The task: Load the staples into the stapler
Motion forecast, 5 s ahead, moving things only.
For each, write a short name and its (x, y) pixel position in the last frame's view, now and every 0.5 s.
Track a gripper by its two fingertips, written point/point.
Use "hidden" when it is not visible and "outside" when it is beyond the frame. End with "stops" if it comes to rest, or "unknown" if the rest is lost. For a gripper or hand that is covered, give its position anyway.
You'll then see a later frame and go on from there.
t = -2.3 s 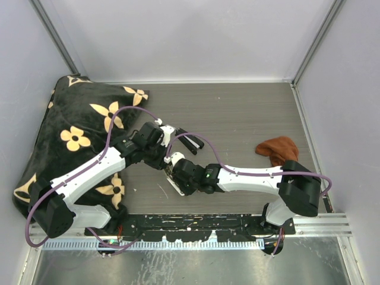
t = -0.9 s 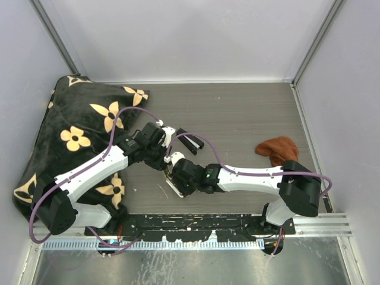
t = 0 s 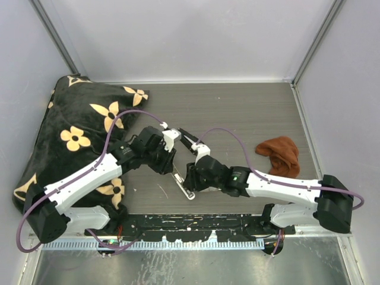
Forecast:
robot's left gripper: (168, 166)/(172, 170) (171, 170)/(175, 174) (171, 170)/(174, 175) stops
robot's right gripper: (184, 184)/(190, 182) (188, 191)/(192, 190) (187, 196)/(191, 195) (187, 198)/(191, 197) (187, 198)/(190, 197) (188, 197)/(190, 196) (188, 196)/(190, 196) (188, 196)/(190, 196) (188, 194)/(190, 194) stops

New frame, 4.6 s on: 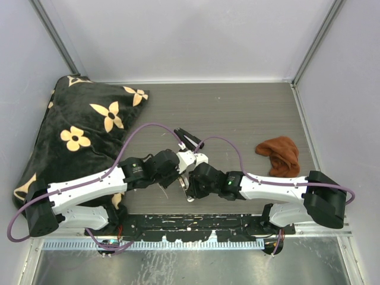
robot's right gripper: (188, 193)/(190, 192) (188, 194)/(191, 193) (188, 193)/(190, 193) (190, 193)/(192, 192) (188, 190)/(190, 190) (190, 190)/(191, 190) (186, 191)/(188, 191) (184, 191)/(186, 191) (181, 194)/(183, 194) stops

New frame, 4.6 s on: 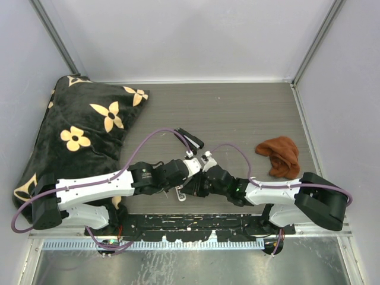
white stapler: (179, 188) (178, 189) (178, 189) (178, 189) (178, 189) (177, 191) (177, 194) (179, 195) (179, 190) (177, 185) (175, 181)
robot's left gripper: (169, 174)/(172, 179) (169, 172)/(172, 177) (169, 172)/(173, 177) (170, 170)/(173, 175) (170, 171)/(173, 176) (171, 172)/(174, 177) (171, 172)/(174, 178) (178, 181)/(181, 187) (174, 174)/(177, 179) (170, 168)/(174, 173) (164, 162)/(167, 167)
robot's right gripper: (181, 191)/(183, 191) (180, 191)/(181, 191) (180, 191)/(182, 191) (182, 192)/(184, 192) (183, 193)/(184, 192) (180, 195)/(181, 195) (179, 195)/(180, 194) (179, 193)/(179, 193) (183, 191)/(184, 190) (188, 188)/(189, 187) (193, 186)/(196, 184)

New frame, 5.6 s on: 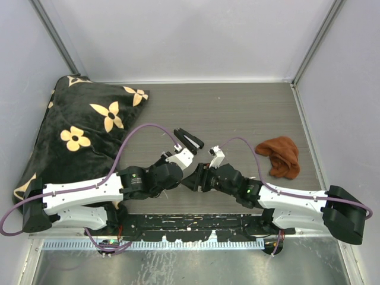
white stapler: hidden hidden (170, 177) (168, 177) (164, 179) (159, 177) (160, 178) (163, 180) (169, 186) (173, 190) (173, 190)
robot's left gripper: (164, 162)/(168, 166) (164, 163)/(169, 167) (162, 163)/(166, 167) (154, 164)/(159, 167) (153, 167)/(158, 170) (148, 170)/(153, 171) (150, 171)/(155, 173) (150, 171)/(164, 177) (155, 170)/(172, 179) (136, 150)/(156, 152) (121, 149)/(143, 152)
robot's right gripper: (182, 181)/(191, 180) (178, 181)/(186, 180) (182, 189)/(191, 189) (180, 188)/(188, 188) (181, 186)/(190, 184) (179, 177)/(192, 172) (180, 177)/(192, 173) (185, 176)/(198, 173) (187, 172)/(201, 169) (175, 162)/(189, 157) (161, 154)/(171, 149)

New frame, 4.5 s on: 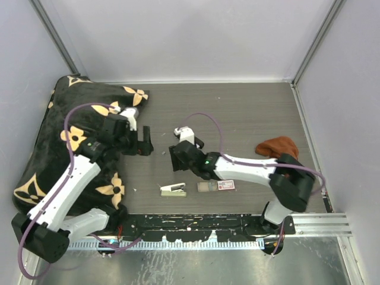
robot's left gripper: (132, 147)/(153, 149) (121, 150)/(143, 152) (122, 149)/(143, 151) (122, 149)/(144, 152) (123, 149)/(145, 152) (123, 149)/(145, 152) (124, 148)/(145, 151) (126, 149)/(147, 152) (154, 157)/(169, 161) (182, 168)/(191, 185) (200, 167)/(205, 185)
robot's right gripper: (174, 161)/(187, 157) (161, 154)/(171, 149) (158, 152)/(164, 148) (159, 152)/(164, 149) (160, 152)/(164, 150) (161, 153)/(165, 150) (165, 152)/(168, 150) (201, 167)/(204, 166) (211, 175)/(214, 175) (205, 169)/(205, 170) (204, 168)/(204, 170)

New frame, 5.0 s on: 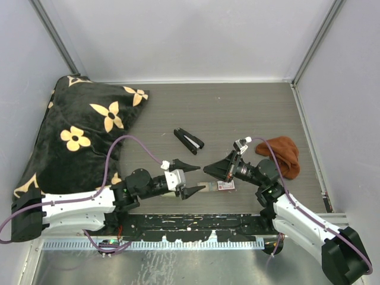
robot's left gripper: (200, 167)/(205, 184) (202, 168)/(206, 179) (204, 168)/(207, 176) (205, 168)/(207, 174) (205, 170)/(207, 175) (203, 172)/(204, 175) (200, 176)/(201, 179) (198, 196)/(199, 199) (194, 201)/(194, 204) (196, 194)/(196, 208) (174, 163)/(184, 178)
robot's right gripper: (204, 168)/(204, 170) (204, 168)/(204, 169) (204, 168)/(204, 170) (204, 168)/(204, 170) (205, 168)/(204, 171) (205, 169)/(205, 174) (207, 171)/(211, 175) (229, 164)/(241, 167) (234, 166)/(245, 168) (233, 166)/(244, 169) (221, 167)/(228, 167)

